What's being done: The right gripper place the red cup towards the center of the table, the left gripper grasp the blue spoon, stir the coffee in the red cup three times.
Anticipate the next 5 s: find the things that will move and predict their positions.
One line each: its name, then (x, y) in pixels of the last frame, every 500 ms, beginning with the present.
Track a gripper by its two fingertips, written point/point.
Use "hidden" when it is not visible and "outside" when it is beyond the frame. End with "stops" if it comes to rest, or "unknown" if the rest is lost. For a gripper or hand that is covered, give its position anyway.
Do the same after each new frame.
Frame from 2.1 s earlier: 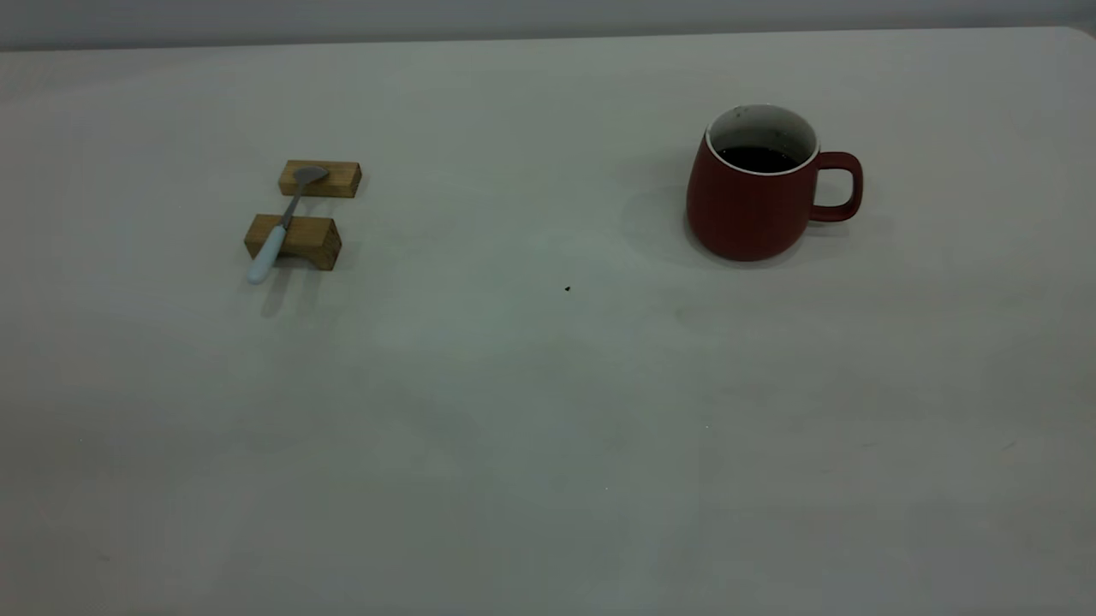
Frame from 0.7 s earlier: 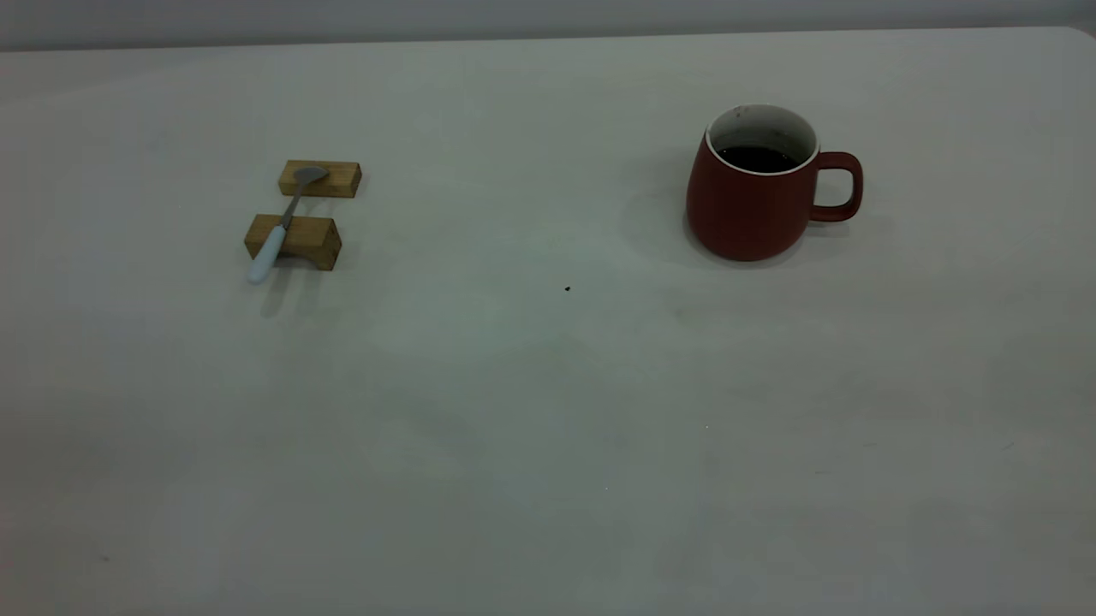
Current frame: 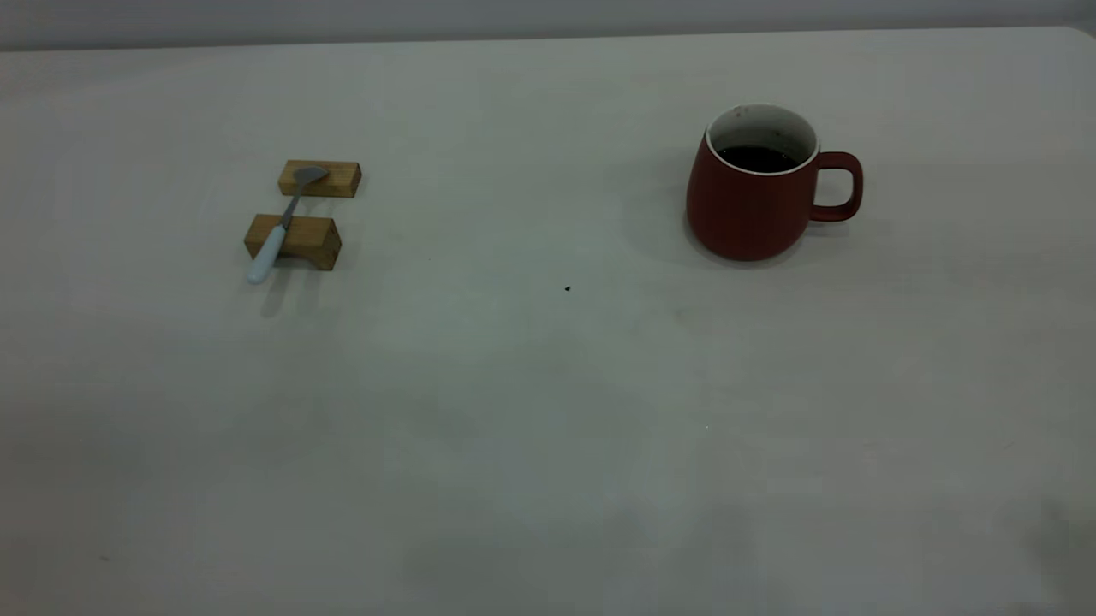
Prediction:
red cup of coffee: (762, 183) (762, 183) (762, 183) (762, 183) (709, 193) (653, 203) (565, 208) (547, 209) stops
robot's right gripper: outside (1089, 39)/outside (930, 183)/(943, 125) (887, 206)/(879, 145) (832, 220)/(824, 163) (721, 236)/(705, 176) (634, 212)/(627, 151) (614, 195)/(621, 137) (617, 194)/(641, 150) (948, 93)/(1034, 66) outside

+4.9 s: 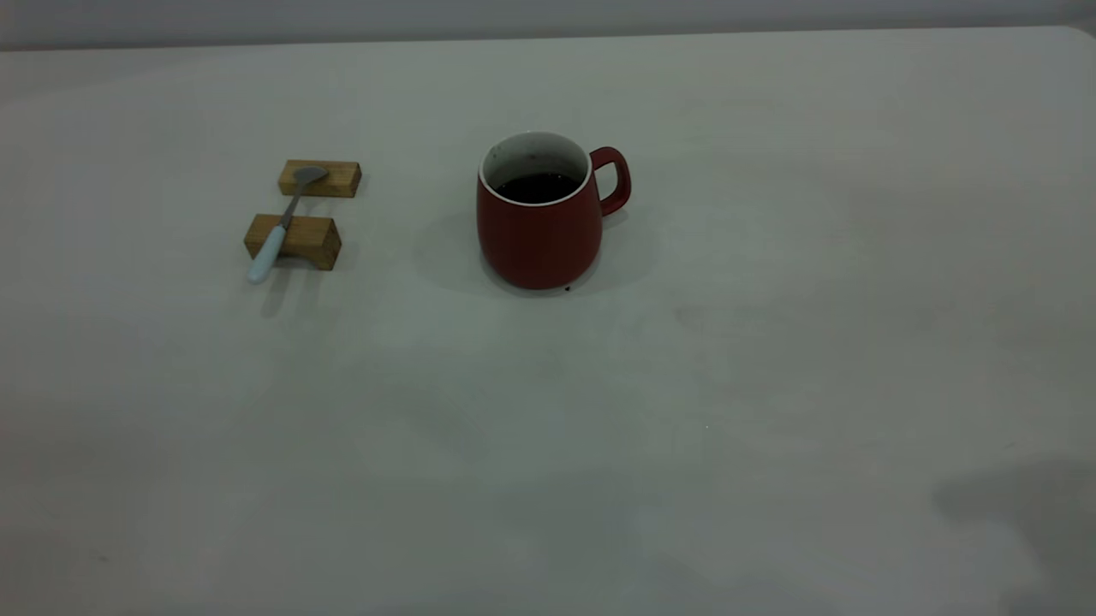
robot's left gripper: outside outside outside outside outside outside outside outside/(81, 143) (186, 211)/(253, 212) (204, 261)/(268, 261) (243, 287)/(300, 285)

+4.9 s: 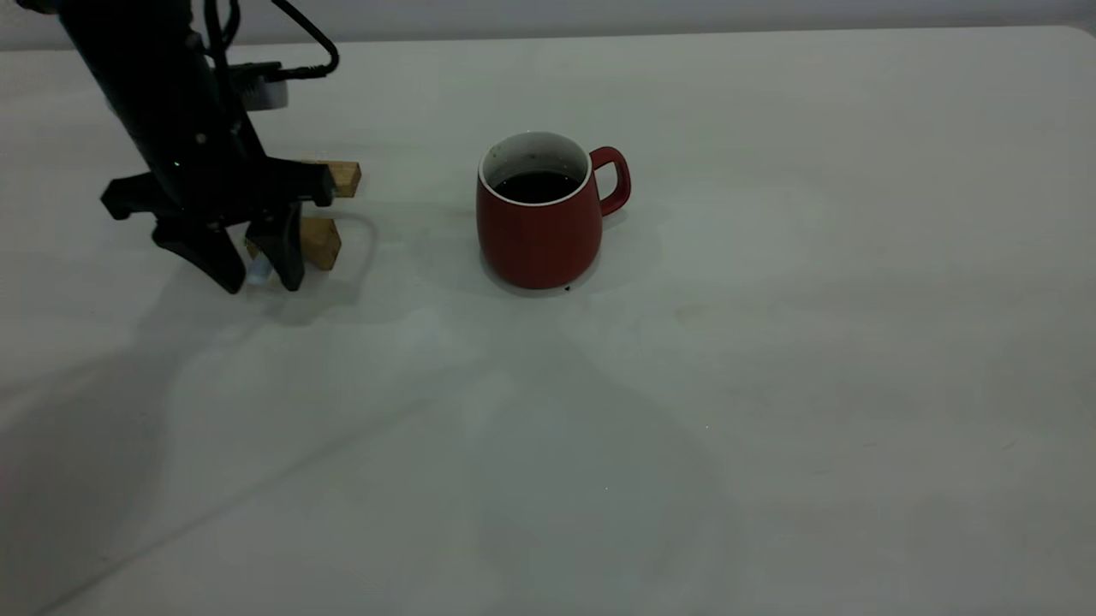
blue-handled spoon: (284, 224) (284, 224) (283, 222) (312, 97) (400, 51) (488, 5) (524, 73) (546, 136) (574, 134) (536, 130) (529, 128)
robot's left gripper: (238, 284)/(298, 282) (252, 283)/(306, 281) (270, 280)/(287, 280) (341, 133)/(357, 121) outside outside outside (596, 111)/(588, 103) (611, 86)/(603, 78) (570, 109)/(563, 102) (619, 107)/(613, 98)

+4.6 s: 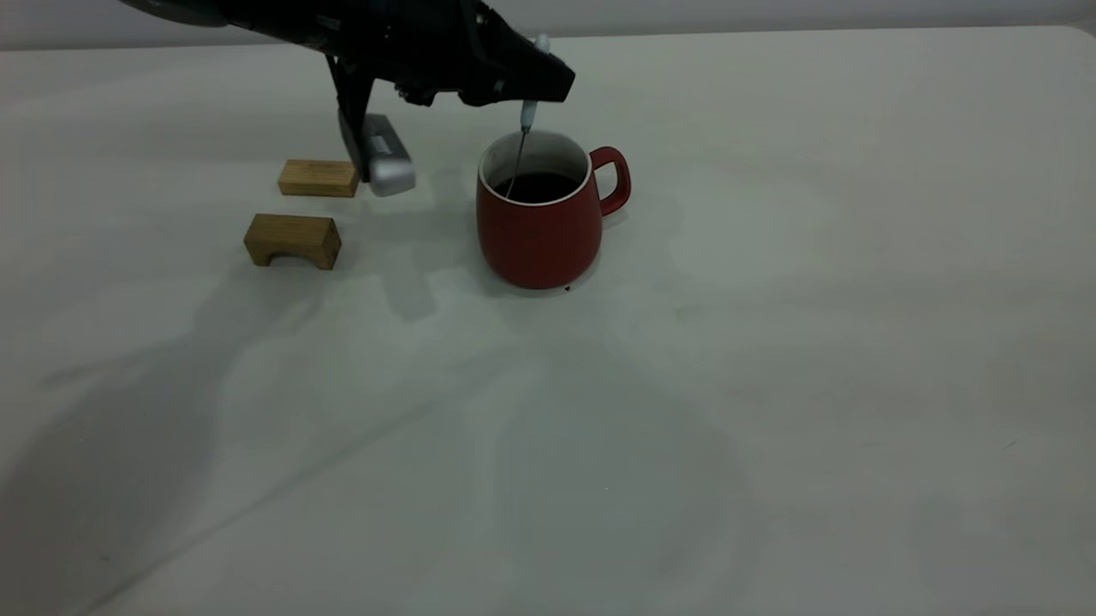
blue-handled spoon: (524, 130) (531, 128) (537, 125) (542, 131) (557, 159) (570, 172) stops
robot's left gripper: (570, 96)/(563, 90) (623, 114)/(618, 105) (560, 92)/(554, 85) (591, 101)/(586, 90) (576, 131)/(574, 118) (561, 161)/(575, 89) (408, 61)/(459, 16) outside outside outside outside

